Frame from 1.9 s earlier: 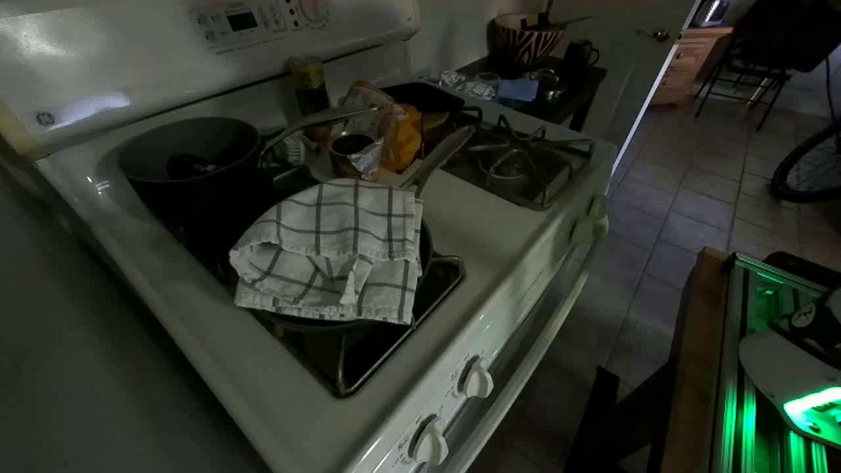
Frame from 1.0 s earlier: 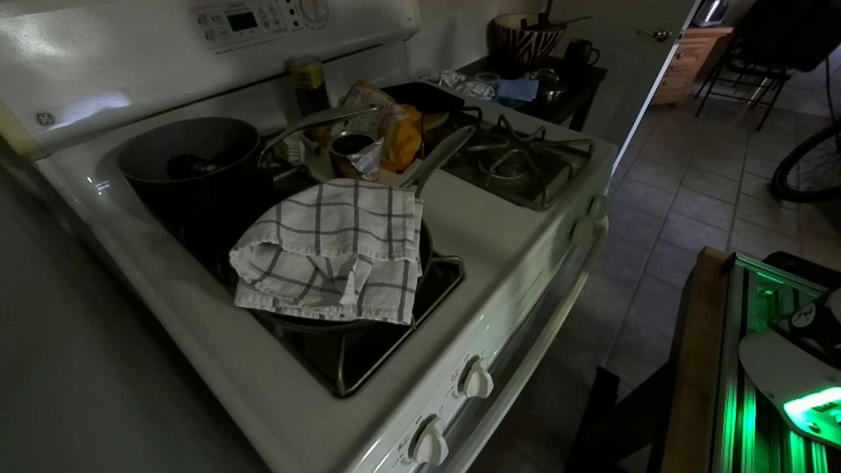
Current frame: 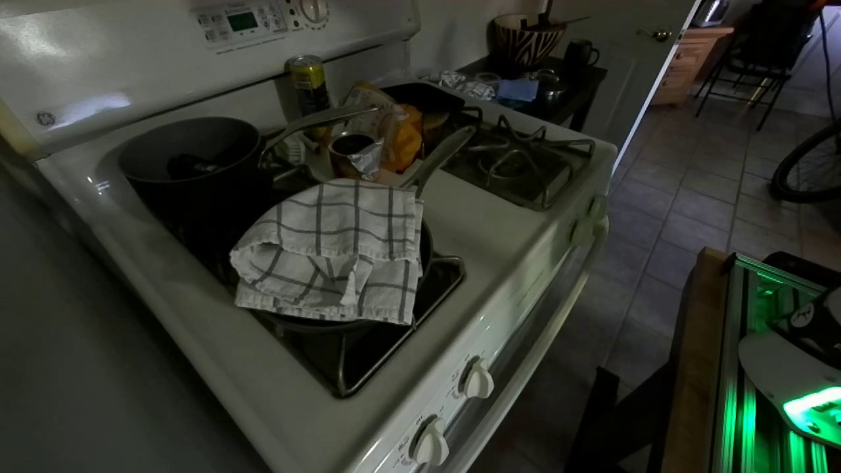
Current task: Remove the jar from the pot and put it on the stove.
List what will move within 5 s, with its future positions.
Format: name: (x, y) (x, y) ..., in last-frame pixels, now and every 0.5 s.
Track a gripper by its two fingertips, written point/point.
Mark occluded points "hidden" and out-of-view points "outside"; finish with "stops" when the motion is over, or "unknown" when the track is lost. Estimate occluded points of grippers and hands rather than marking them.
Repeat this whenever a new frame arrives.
gripper: outside outside outside (305, 21)/(255, 39) (267, 41)/(212, 64) (264, 80)/(220, 114) (247, 84)/(215, 123) (242, 80)/(214, 121) (224, 91)/(204, 136) (199, 121)/(165, 164) (208, 135)/(173, 173)

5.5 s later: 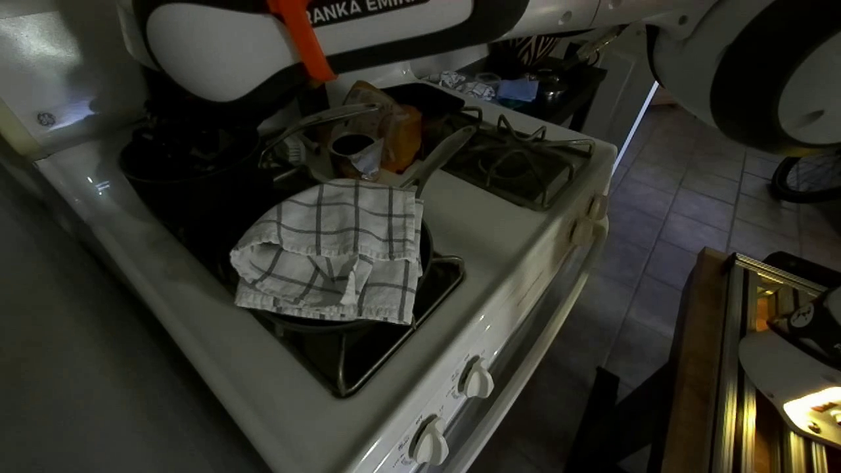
small glass jar with dark lid: (196, 171) hidden hidden hidden (187, 109) (210, 65) (217, 39) (234, 52) (265, 56) (300, 57) (329, 61)
gripper: (210, 148)/(178, 182) (224, 166)/(196, 198) (223, 183)/(205, 202) (203, 156)/(184, 175) (193, 110)/(172, 129) (225, 66)/(204, 79) (238, 49)/(216, 57) (253, 68)/(232, 76) (263, 66)/(241, 74) (316, 58)/(299, 68) (340, 65)/(330, 78)

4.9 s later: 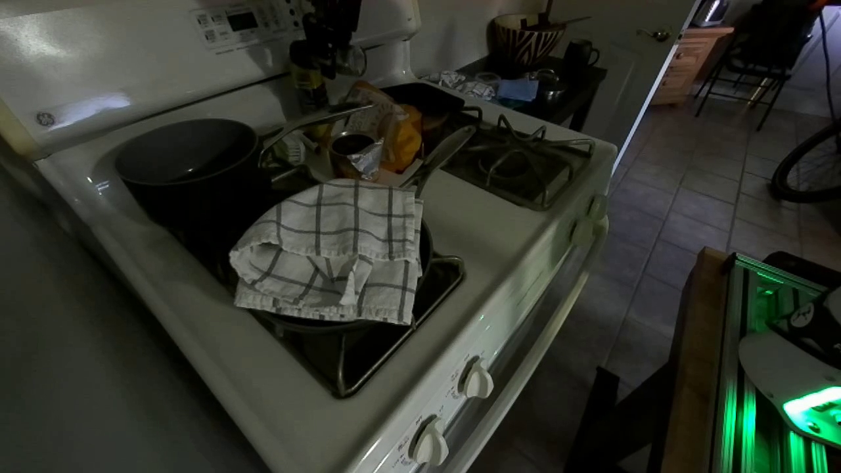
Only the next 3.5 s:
small glass jar with dark lid: (330, 58) (325, 84) (328, 115) (325, 127) (323, 129) (321, 130) (314, 138) (314, 144)
gripper: (341, 62)/(330, 75) (333, 88)/(328, 103) (345, 107)/(343, 123) (343, 122)/(340, 138) (344, 123)/(339, 139) (351, 124)/(343, 140) (342, 133)/(331, 148) (346, 139)/(334, 155)

